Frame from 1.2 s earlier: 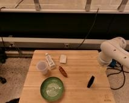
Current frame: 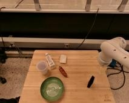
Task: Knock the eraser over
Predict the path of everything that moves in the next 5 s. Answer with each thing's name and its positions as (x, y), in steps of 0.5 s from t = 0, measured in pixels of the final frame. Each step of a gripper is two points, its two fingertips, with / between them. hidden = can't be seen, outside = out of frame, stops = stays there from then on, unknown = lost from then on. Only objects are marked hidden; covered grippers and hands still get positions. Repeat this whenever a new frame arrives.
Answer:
robot's right gripper: (100, 75)/(96, 60) (100, 75)/(96, 61) (100, 77)/(96, 62) (99, 78)/(95, 64) (96, 77)/(94, 68) (95, 75)/(94, 71) (94, 76)/(93, 72) (93, 77)/(92, 73) (92, 77)/(91, 73) (91, 78)/(90, 74) (90, 78)/(89, 74)

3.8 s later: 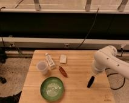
black eraser: (91, 82) (91, 82) (91, 82) (91, 82) (91, 82) (91, 82) (92, 82) (92, 83) (94, 84) (98, 89) (98, 89)
robot's right gripper: (93, 77)/(91, 73) (91, 78)/(90, 73) (91, 78)/(90, 74) (90, 78)/(89, 74) (90, 79)/(89, 75) (89, 79)/(88, 75) (88, 79)/(87, 75) (89, 80)/(88, 76) (93, 81)/(92, 77) (100, 83)/(99, 79) (106, 84)/(105, 80)

